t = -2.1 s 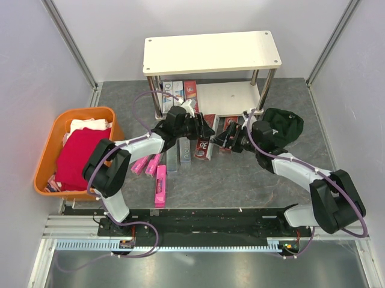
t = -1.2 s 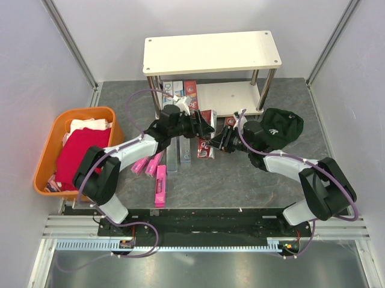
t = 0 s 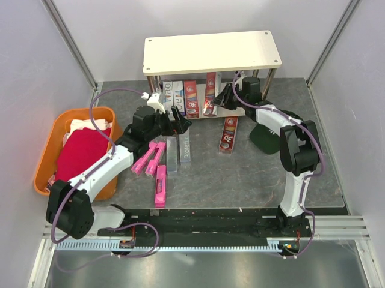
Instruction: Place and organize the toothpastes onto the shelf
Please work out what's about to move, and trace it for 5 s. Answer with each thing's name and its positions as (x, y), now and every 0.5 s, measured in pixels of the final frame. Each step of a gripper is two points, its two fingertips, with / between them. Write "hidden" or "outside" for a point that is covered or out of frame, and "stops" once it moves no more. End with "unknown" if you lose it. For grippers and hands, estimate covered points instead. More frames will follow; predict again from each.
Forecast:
red toothpaste box: (212, 94) (208, 92) (208, 95) (207, 97) stops
robot's left gripper: (174, 123)/(190, 122) (176, 125)/(192, 124) (177, 125)/(193, 125) (177, 126)/(193, 126) (178, 126)/(194, 126) (179, 127)/(194, 127) (185, 134)/(200, 134) (203, 137)/(219, 140) (215, 141)/(232, 145) (221, 141)/(237, 145) (219, 145)/(229, 148)
robot's right gripper: (212, 102)/(216, 104) (208, 101)/(212, 103) (204, 100)/(214, 105) (210, 100)/(217, 104) (207, 101)/(213, 104) (203, 98)/(215, 105) (216, 106)/(230, 112) (230, 124)/(246, 129) (239, 130)/(256, 137) (248, 130)/(264, 138) (246, 133)/(262, 141)

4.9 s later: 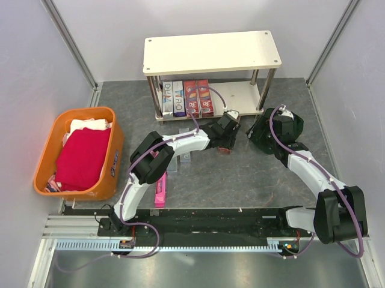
red toothpaste box: (229, 134) (222, 140) (216, 140) (218, 134) (219, 133) (218, 131) (217, 124) (218, 113) (226, 99) stops
robot's left gripper: (223, 142)/(232, 145) (213, 151)/(222, 154) (209, 147)/(219, 151) (209, 142)/(219, 145) (211, 142)/(220, 145) (204, 139)/(221, 144) (187, 132)/(206, 135) (173, 129)/(191, 130) (175, 132)/(192, 133) stops
robot's right gripper: (247, 132)/(264, 140) (240, 136)/(255, 144) (235, 137)/(247, 144) (226, 136)/(234, 145) (218, 133)/(222, 139) (217, 131)/(220, 135) (218, 127)/(221, 129) (219, 113)/(222, 114) (226, 99)/(229, 100) (228, 102)/(231, 104) (225, 94)/(230, 97)

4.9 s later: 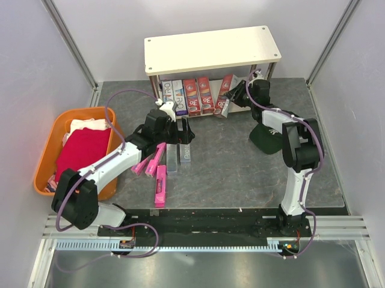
red toothpaste box: (226, 96) (226, 98) (226, 100) (224, 98) (222, 94) (218, 92) stops
robot's left gripper: (177, 134)/(194, 135) (179, 136)/(195, 137) (180, 137)/(197, 138) (180, 138)/(197, 139) (181, 138)/(197, 139) (182, 138)/(198, 139) (182, 138)/(198, 139) (182, 140)/(198, 141) stops
robot's right gripper: (225, 94)/(230, 97) (221, 93)/(231, 100) (223, 97)/(234, 103) (226, 99)/(232, 102) (224, 92)/(230, 97) (217, 92)/(224, 96) (219, 93)/(231, 101) (239, 103)/(254, 111) (251, 93)/(267, 102) (261, 94)/(264, 96) (262, 99)/(262, 99)

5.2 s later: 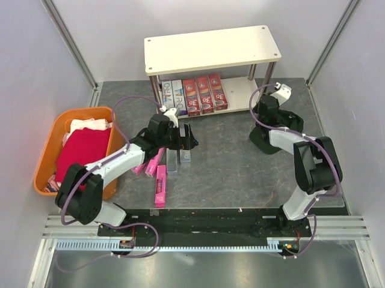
silver toothpaste box: (185, 146) (185, 146) (185, 146) (185, 146) (187, 146) (188, 146) (188, 142) (188, 134) (190, 131) stops
robot's left gripper: (181, 142)/(197, 143) (178, 143)/(195, 143) (165, 146)/(182, 144) (169, 145)/(186, 144) (180, 144)/(197, 143) (186, 143)/(195, 143) (185, 143)/(194, 143) (186, 130)/(194, 128) (189, 129)/(197, 127) (187, 128)/(195, 126) (183, 125)/(197, 122)
robot's right gripper: (263, 101)/(263, 101) (264, 102)/(266, 103) (243, 108)/(258, 114) (232, 119)/(248, 124) (231, 124)/(247, 129) (228, 129)/(244, 133) (225, 134)/(240, 138) (210, 140)/(225, 142) (191, 139)/(203, 141) (186, 137)/(192, 138) (189, 139)/(194, 139)

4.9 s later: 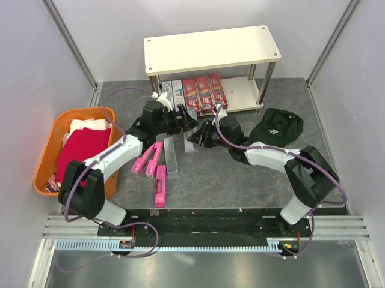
silver toothpaste box: (191, 131) (194, 118) (194, 95) (194, 60) (189, 41) (187, 39) (184, 45) stops
robot's left gripper: (184, 126)/(198, 123) (172, 115)/(188, 112) (158, 110)/(176, 107) (159, 113)/(176, 110) (160, 111)/(178, 109) (163, 114)/(181, 112) (164, 114)/(181, 113) (164, 114)/(181, 113) (163, 116)/(180, 114) (162, 136)/(179, 134) (164, 152)/(179, 149)
robot's right gripper: (188, 139)/(193, 140) (191, 129)/(197, 129) (192, 104)/(198, 103) (192, 74)/(197, 73) (187, 53)/(192, 53) (184, 46)/(189, 47) (189, 41)/(199, 44) (187, 51)/(195, 53) (190, 58)/(199, 60) (206, 78)/(216, 81) (210, 111)/(220, 115)

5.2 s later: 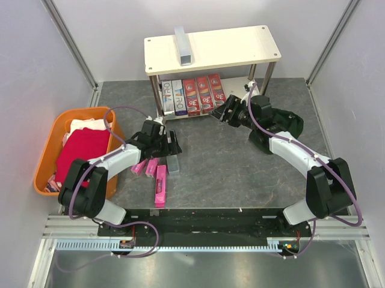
silver toothpaste box: (172, 156) (179, 152) (180, 148) (185, 135) (190, 129) (192, 128) (197, 126) (202, 98) (201, 54) (200, 35) (199, 34)
robot's left gripper: (166, 154)/(181, 151) (176, 152)/(184, 151) (177, 149)/(184, 148) (184, 134)/(190, 133) (189, 130)/(195, 128) (187, 127)/(198, 124) (175, 119)/(191, 116) (165, 117)/(182, 114) (168, 122)/(184, 120) (168, 125)/(185, 122) (169, 126)/(186, 123)
robot's right gripper: (210, 113)/(220, 116) (210, 118)/(219, 122) (208, 124)/(219, 128) (191, 137)/(203, 138) (189, 140)/(200, 141) (190, 141)/(194, 141) (197, 142)/(201, 142) (199, 115)/(205, 114) (197, 69)/(203, 67) (197, 54)/(203, 54) (196, 51)/(202, 51)

